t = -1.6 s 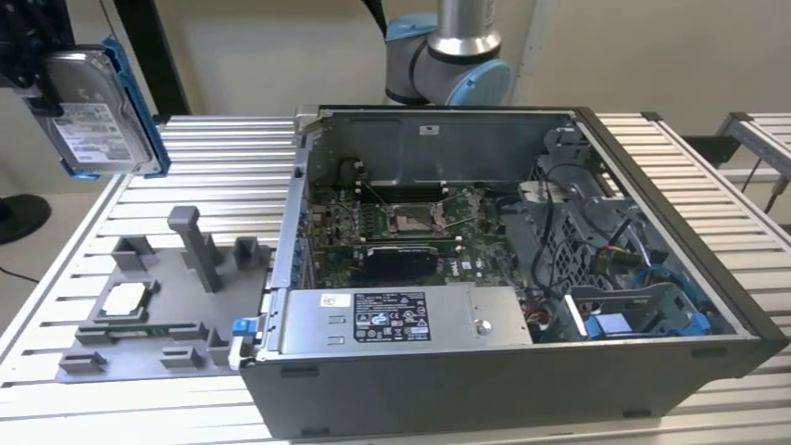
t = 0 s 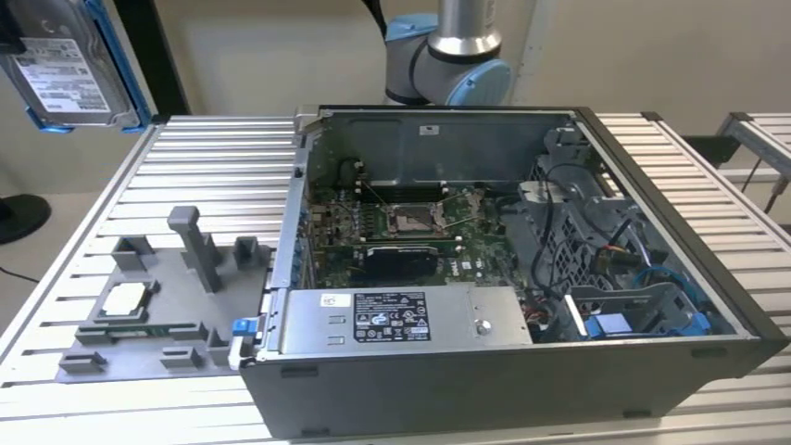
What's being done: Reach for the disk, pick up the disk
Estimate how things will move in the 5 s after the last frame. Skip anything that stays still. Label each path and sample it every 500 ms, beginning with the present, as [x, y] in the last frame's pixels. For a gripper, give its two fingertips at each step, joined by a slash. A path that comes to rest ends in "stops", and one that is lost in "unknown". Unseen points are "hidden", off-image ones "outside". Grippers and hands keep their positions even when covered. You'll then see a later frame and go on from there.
hard disk in blue caddy: [68, 57] [68, 57] [84, 57] [104, 57] [126, 57] [148, 57] [168, 57] [186, 57] [206, 57] [224, 57] [241, 57]
gripper: [26, 49]/[26, 49] [26, 48]/[26, 48] [36, 48]/[36, 48] [61, 47]/[61, 47] [86, 47]/[86, 47] [111, 47]/[111, 47] [136, 46]/[136, 46] [157, 46]/[157, 46] [177, 46]/[177, 46] [196, 46]/[196, 46] [216, 46]/[216, 46]

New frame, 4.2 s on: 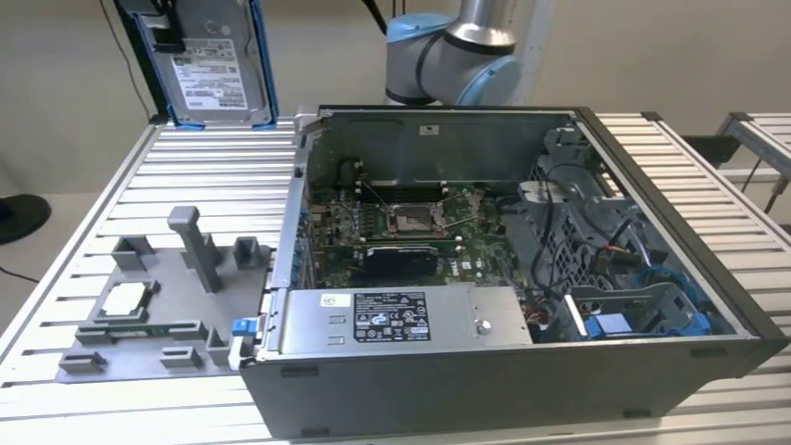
hard disk in blue caddy: [214, 57] [231, 57] [248, 57] [265, 57] [280, 57] [296, 57] [313, 57] [328, 57] [345, 57] [363, 57] [381, 58]
gripper: [185, 46]/[185, 46] [204, 46]/[204, 46] [224, 47]/[224, 47] [242, 47]/[242, 47] [259, 47]/[259, 47] [276, 47]/[276, 47] [294, 47]/[294, 47] [310, 48]/[310, 48] [327, 48]/[327, 48] [346, 48]/[346, 48] [365, 50]/[365, 50]

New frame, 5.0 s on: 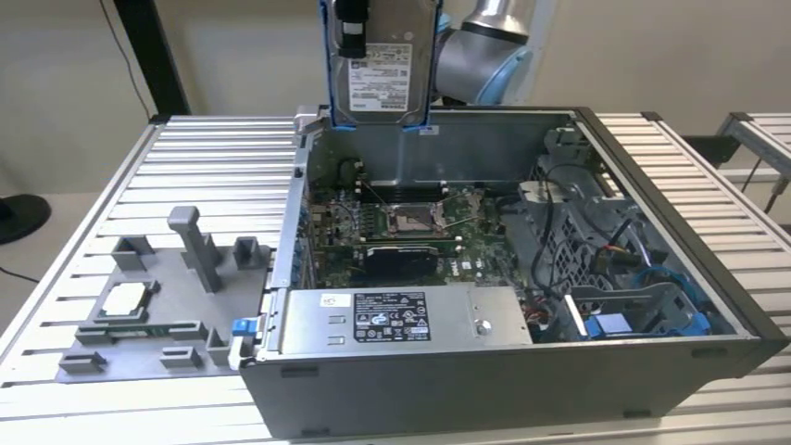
hard disk in blue caddy: [381, 58] [397, 58] [415, 58] [432, 58] [449, 58] [466, 58] [482, 58] [497, 58] [512, 59] [526, 59] [543, 59]
gripper: [365, 50]/[365, 50] [382, 50]/[382, 50] [400, 50]/[400, 50] [417, 50]/[417, 50] [435, 50]/[435, 50] [452, 50]/[452, 50] [469, 51]/[469, 51] [486, 51]/[486, 51] [502, 51]/[502, 51] [517, 51]/[517, 51] [535, 51]/[535, 51]

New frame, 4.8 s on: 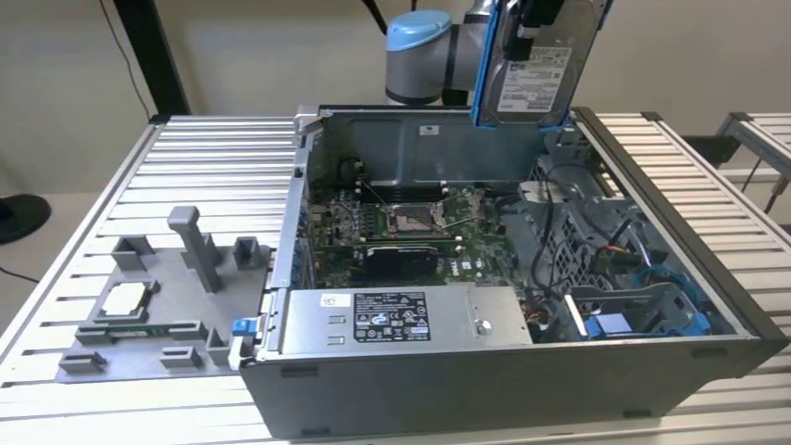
hard disk in blue caddy: [535, 59] [554, 59] [569, 59] [581, 59] [583, 59] [584, 59] [586, 59] [588, 61] [590, 64] [593, 66] [596, 68]
gripper: [526, 51]/[526, 51] [544, 51]/[544, 51] [559, 51]/[559, 51] [570, 51]/[570, 51] [572, 51]/[572, 51] [573, 51]/[573, 51] [573, 51]/[573, 51] [575, 53]/[575, 53] [577, 56]/[577, 56] [580, 59]/[580, 59] [583, 62]/[583, 62]

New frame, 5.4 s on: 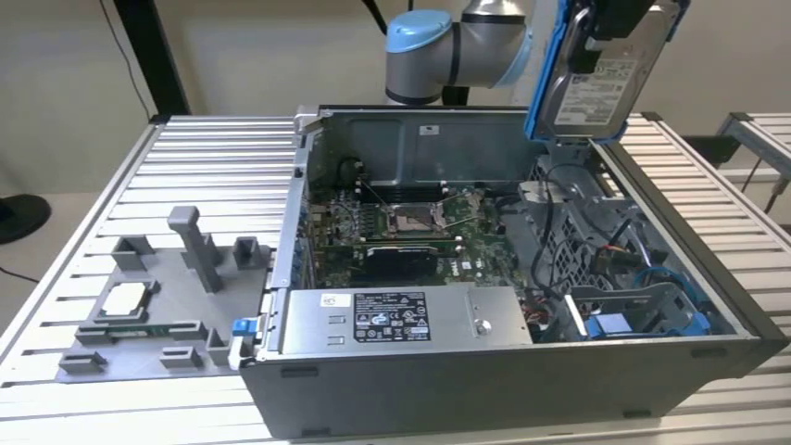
hard disk in blue caddy: [598, 70] [602, 73] [606, 77] [612, 82] [618, 86] [624, 90] [630, 95] [637, 100] [643, 104] [650, 110] [658, 118]
gripper: [585, 64]/[585, 64] [589, 68]/[589, 68] [593, 72]/[593, 72] [597, 77]/[597, 77] [602, 82]/[602, 82] [607, 87]/[607, 87] [612, 93]/[612, 93] [617, 99]/[617, 99] [623, 105]/[623, 105] [629, 111]/[629, 111] [635, 118]/[635, 118]

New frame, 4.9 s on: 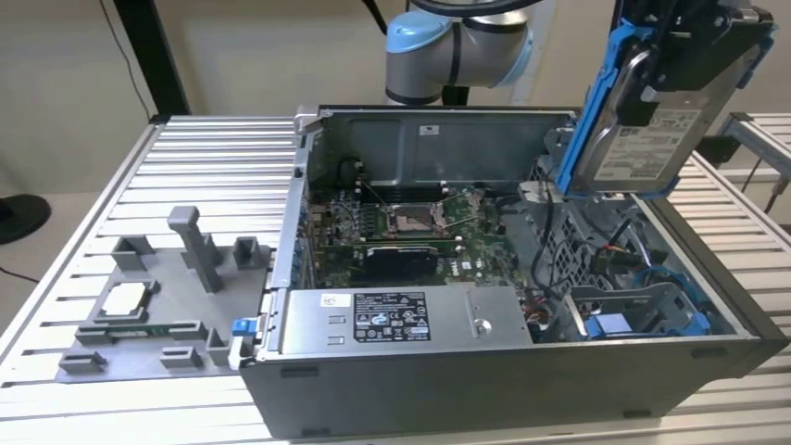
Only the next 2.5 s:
hard disk in blue caddy: [656, 116] [665, 125] [675, 135] [685, 145] [695, 156] [705, 167]
gripper: [634, 117]/[634, 117] [641, 125]/[641, 125] [650, 135]/[650, 135] [660, 148]/[660, 148] [672, 162]/[672, 162] [682, 174]/[682, 174]

